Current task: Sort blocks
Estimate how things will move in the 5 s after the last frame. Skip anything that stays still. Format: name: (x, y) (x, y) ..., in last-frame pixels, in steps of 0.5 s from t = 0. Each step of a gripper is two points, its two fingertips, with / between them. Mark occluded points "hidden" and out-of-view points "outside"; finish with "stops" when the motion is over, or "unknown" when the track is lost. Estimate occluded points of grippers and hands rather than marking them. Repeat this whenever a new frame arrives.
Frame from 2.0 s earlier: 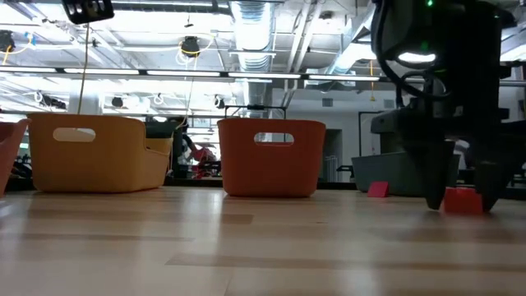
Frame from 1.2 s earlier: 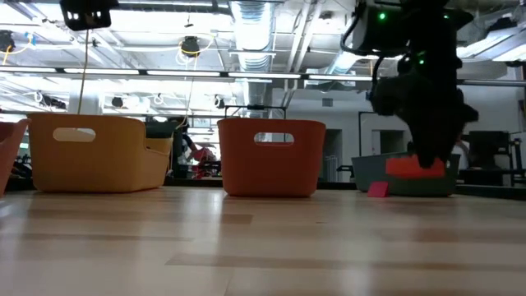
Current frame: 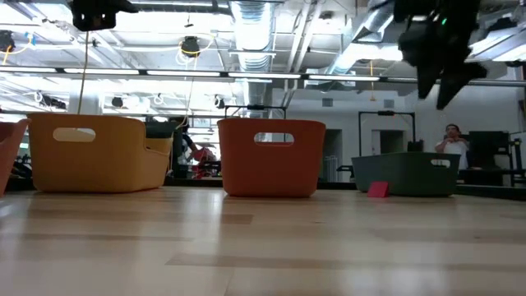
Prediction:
blue block: hidden hidden hidden hidden hidden (457, 165) (329, 67) hidden hidden hidden hidden
robot's left gripper: (138, 9)/outside (136, 5)/outside outside outside outside outside (161, 0)/outside outside outside outside outside
robot's right gripper: (419, 102)/(437, 111) (514, 97)/outside outside outside outside (474, 188)/(485, 190) (306, 45)/(310, 58) outside outside outside outside

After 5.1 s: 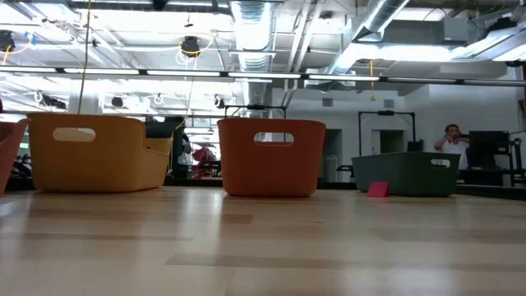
robot's left gripper: outside (91, 76)/(101, 70) (75, 116)/(82, 115) (123, 76)/(130, 68) (122, 68)/(128, 57) (118, 69)/(123, 58) (115, 71)/(120, 60) (139, 51)/(140, 35) outside outside outside
robot's right gripper: outside outside/(307, 19) outside/(341, 28) outside/(465, 38) outside outside outside (440, 167)/(434, 172) outside outside outside

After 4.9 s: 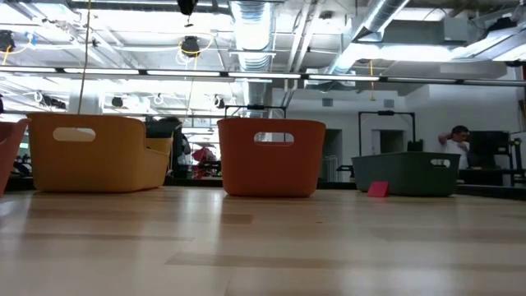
robot's left gripper: outside outside outside outside outside outside outside outside outside (119, 2)/outside outside
robot's right gripper: outside outside outside (302, 3)/(317, 31) (310, 6)/(326, 34) (482, 78)/(485, 96) outside outside outside (349, 56)/(357, 75) outside

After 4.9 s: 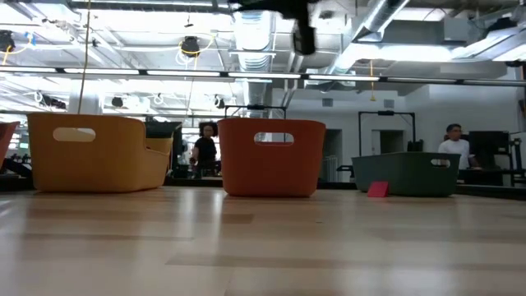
robot's right gripper: outside outside outside outside outside/(268, 18) (355, 24)/(368, 54) (352, 25)/(368, 55) outside outside outside outside

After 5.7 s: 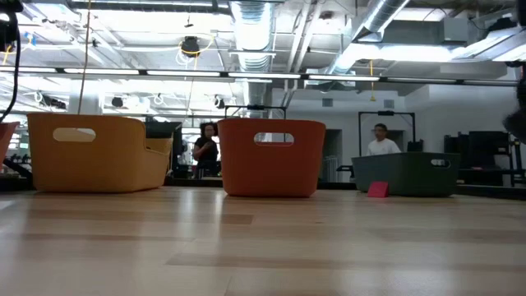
robot's right gripper: outside (334, 40)/(344, 65) outside outside outside outside outside/(284, 33) (382, 84)/(401, 104) (419, 97)/(437, 111) (467, 106)/(482, 110) outside

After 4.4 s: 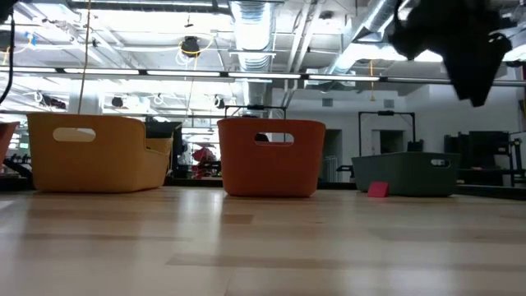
red block: hidden hidden hidden hidden hidden hidden (489, 195) (445, 192) (417, 182) (344, 137) (277, 95)
robot's left gripper: outside outside outside outside outside outside outside outside outside outside (39, 5)/outside
robot's right gripper: (469, 98)/(482, 103) outside outside outside outside outside outside/(492, 161) (475, 206)/(445, 200) (442, 202)/(432, 200) (328, 66)/(325, 76) (263, 99)/(268, 106)

